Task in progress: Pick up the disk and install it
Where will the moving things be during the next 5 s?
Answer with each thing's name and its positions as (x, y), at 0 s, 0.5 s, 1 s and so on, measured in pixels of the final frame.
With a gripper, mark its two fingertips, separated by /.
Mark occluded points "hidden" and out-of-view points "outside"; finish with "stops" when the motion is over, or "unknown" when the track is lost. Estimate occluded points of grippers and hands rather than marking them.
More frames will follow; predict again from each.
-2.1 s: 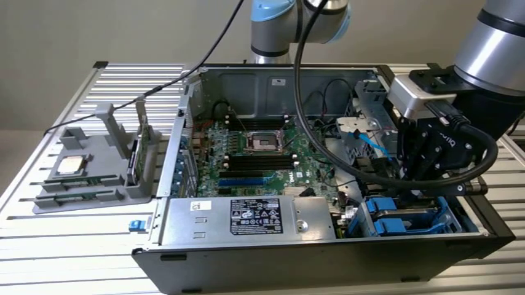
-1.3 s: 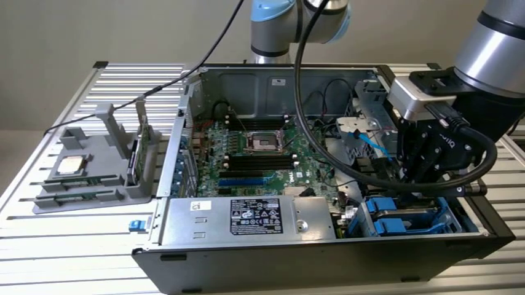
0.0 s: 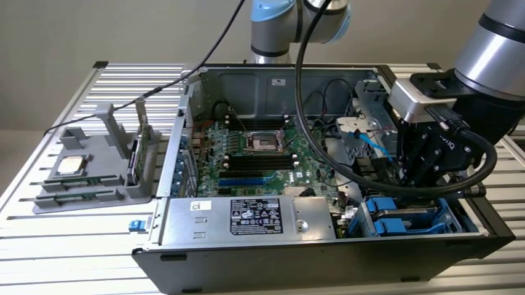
gripper: (401, 195)/(404, 199) (401, 195)/(404, 199) (402, 196)/(404, 200) (401, 198)/(404, 202) (401, 198)/(404, 202) (401, 198)/(404, 202) (399, 194)/(407, 206) (400, 188)/(411, 205) (404, 183)/(415, 200) (411, 176)/(423, 193) (418, 174)/(428, 188)

